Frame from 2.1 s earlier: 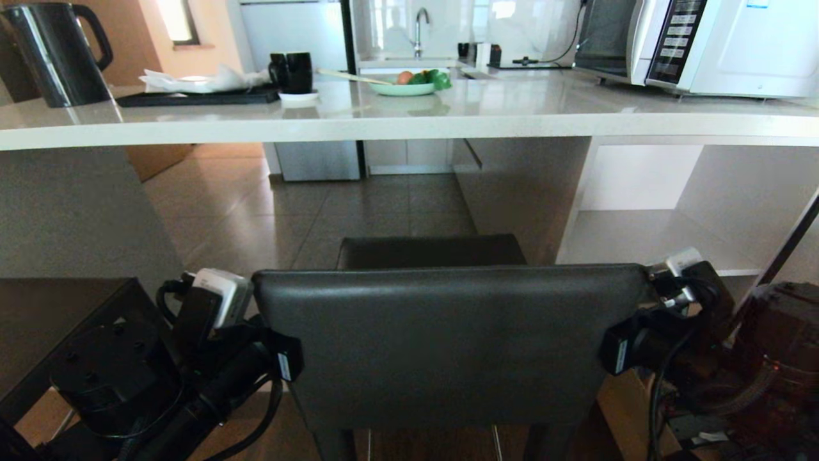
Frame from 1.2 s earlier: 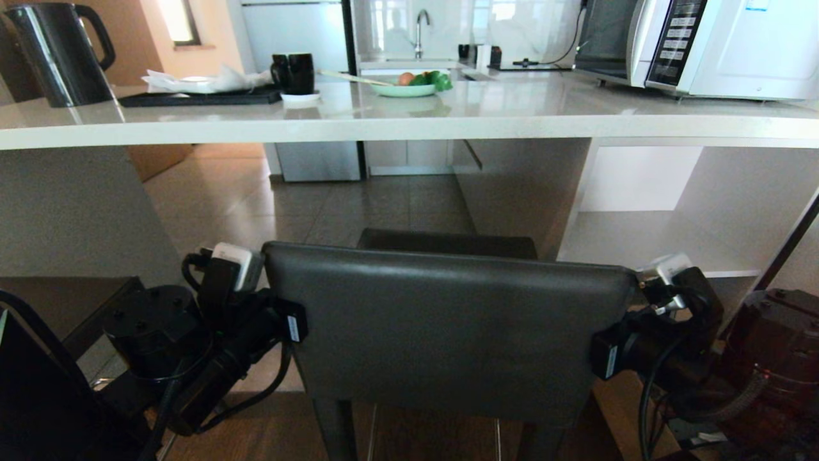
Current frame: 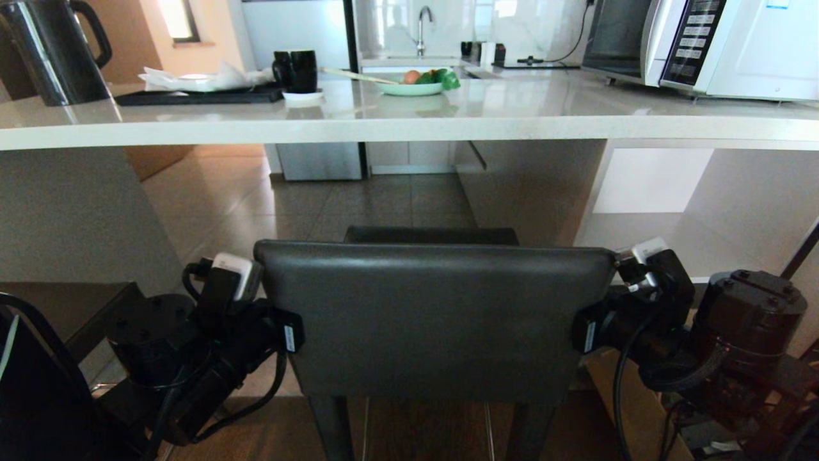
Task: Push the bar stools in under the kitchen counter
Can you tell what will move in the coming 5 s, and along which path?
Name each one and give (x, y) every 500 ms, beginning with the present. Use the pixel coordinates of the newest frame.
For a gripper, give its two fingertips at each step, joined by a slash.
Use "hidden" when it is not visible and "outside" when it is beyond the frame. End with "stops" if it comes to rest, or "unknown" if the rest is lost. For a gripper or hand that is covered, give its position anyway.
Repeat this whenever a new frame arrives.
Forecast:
dark leather bar stool: (49, 366) (43, 376) (37, 397) (31, 418) (24, 431) (23, 433) hidden (23, 433) stops
robot's left gripper: (320, 298)/(322, 298) (320, 297)/(322, 298) (320, 298)/(322, 298) (321, 300)/(322, 301) (317, 307)/(319, 308) (260, 310)/(262, 310) (222, 300)/(224, 300) (117, 280)/(120, 279) outside outside outside
robot's right gripper: (535, 290)/(536, 289) (534, 291)/(535, 291) (535, 291)/(536, 290) (536, 294)/(537, 293) (541, 291)/(543, 290) (585, 291)/(586, 291) (631, 279)/(632, 278) (743, 264)/(745, 264) outside outside outside

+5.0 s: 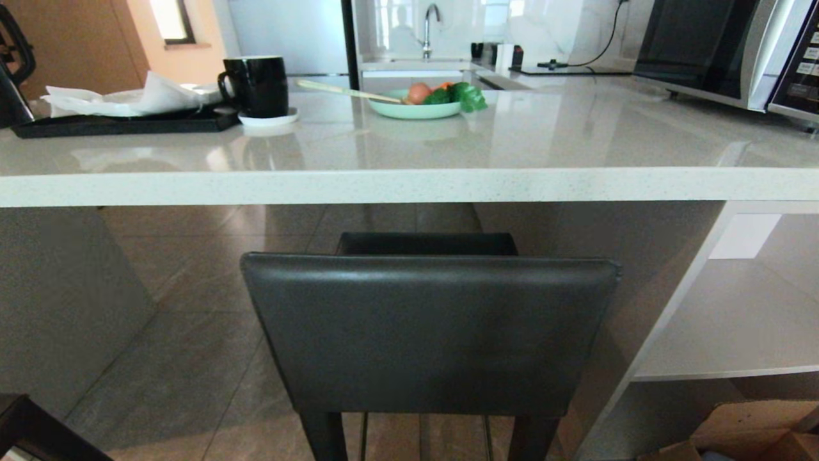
dark leather bar stool: (430, 359) (430, 359) (430, 359) (424, 334) (420, 299) (416, 267) (414, 243) (412, 233) (423, 229) (454, 230) (490, 230)
dark leather bar stool: (23, 433) (23, 433) (23, 433) (42, 408) (61, 380) (73, 357) (83, 339) (89, 332) (97, 330) (110, 333) (131, 337)

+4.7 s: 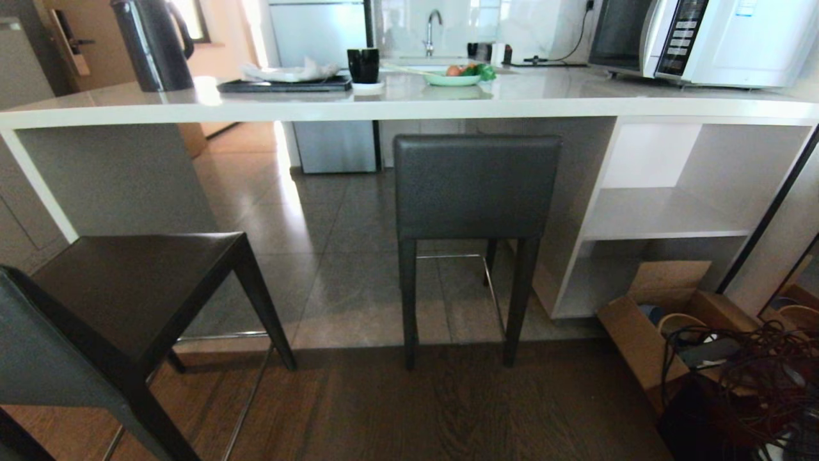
dark leather bar stool: (472, 230) (503, 230) (493, 220) (513, 220) (534, 219) (556, 219) (582, 218) (611, 217) (629, 215) (640, 214) (640, 214)
dark leather bar stool: (118, 336) (141, 338) (148, 332) (168, 334) (187, 336) (211, 339) (255, 342) (321, 343) (367, 342) (394, 342) (394, 342)
robot's left gripper: outside outside outside outside outside outside outside outside outside outside (33, 380)/(36, 381)

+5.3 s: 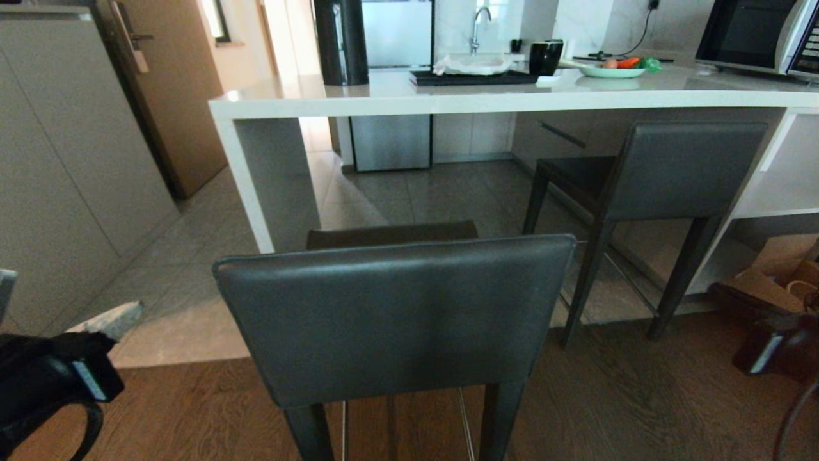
dark leather bar stool: (640, 214) (640, 214) (640, 214) (640, 214) (640, 214) (640, 214) (640, 214) (640, 214) (647, 218) (660, 226) (674, 233)
dark leather bar stool: (394, 342) (394, 342) (394, 342) (394, 342) (389, 339) (386, 336) (380, 330) (391, 323) (395, 319) stops
robot's left gripper: (142, 297)/(144, 297) (204, 289)/(206, 289) (226, 290)/(228, 290) (241, 285)/(242, 286) (254, 285)/(256, 285) (264, 287)/(266, 287) (270, 288)/(272, 288) (281, 262)/(283, 262) (281, 262)/(283, 263) (280, 262)/(282, 262) (278, 272)/(280, 272)
robot's right gripper: (705, 282)/(707, 282) (595, 262)/(596, 262) (564, 252)/(565, 251) (536, 255)/(537, 254) (521, 252)/(522, 252) (515, 252)/(516, 252) (503, 227)/(504, 226) (518, 239)/(519, 239) (516, 240)/(517, 239) (516, 237)/(517, 237) (513, 243)/(514, 242)

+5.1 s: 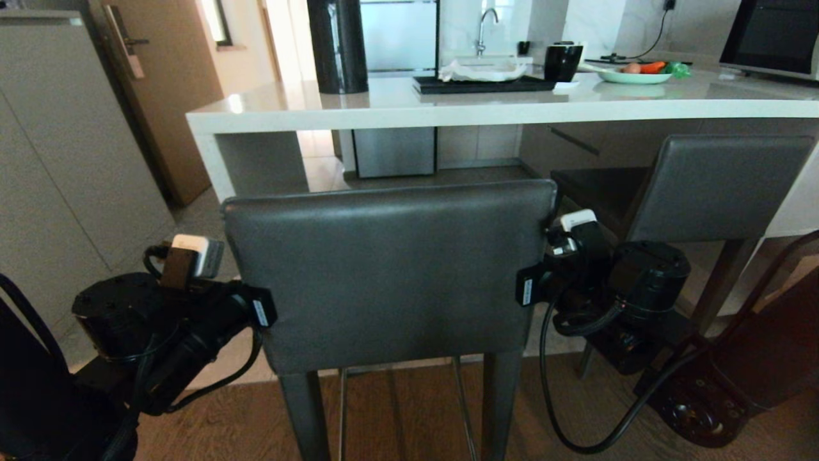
dark leather bar stool: (676, 234) (676, 234) (676, 234) (676, 234) (676, 234) (690, 253) (707, 275) (713, 297) (718, 320) stops
dark leather bar stool: (394, 315) (402, 323) (410, 331) stops
robot's left gripper: (279, 277)/(281, 278) (295, 308)/(297, 309) (296, 288)/(298, 288) (292, 271)/(294, 272) (291, 281)/(293, 281) (293, 284)/(295, 285) (293, 285)/(295, 286) (293, 286)/(295, 286) (292, 287)/(294, 287) (288, 295)/(289, 295) (237, 295)/(239, 295)
robot's right gripper: (512, 242)/(513, 241) (501, 228)/(502, 228) (524, 264)/(525, 264) (525, 271)/(526, 271) (519, 260)/(521, 260) (518, 260)/(519, 259) (518, 260)/(519, 259) (518, 260)/(519, 260) (517, 261)/(518, 261) (519, 263)/(520, 263) (591, 250)/(592, 249)

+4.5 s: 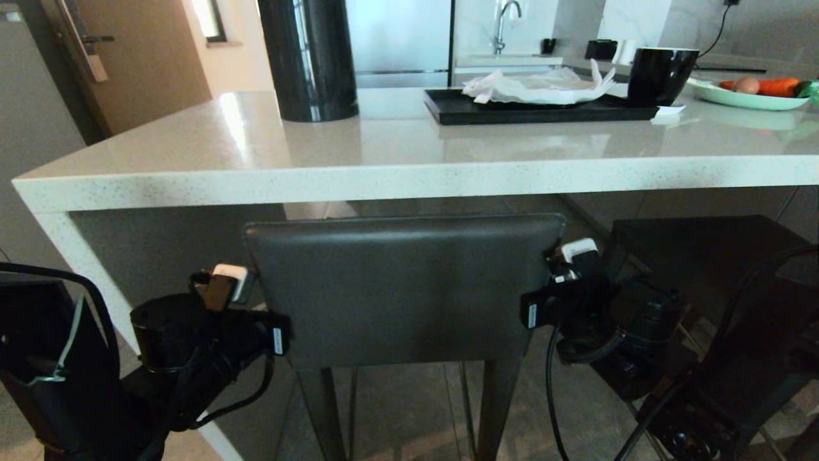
robot's left gripper: (286, 295)/(288, 295) (234, 296)/(236, 296) (199, 292)/(201, 293) (79, 278)/(82, 278) outside outside outside outside outside outside outside
robot's right gripper: (521, 263)/(522, 263) (595, 249)/(597, 249) (648, 267)/(649, 267) (786, 257)/(788, 257) outside outside outside outside stops

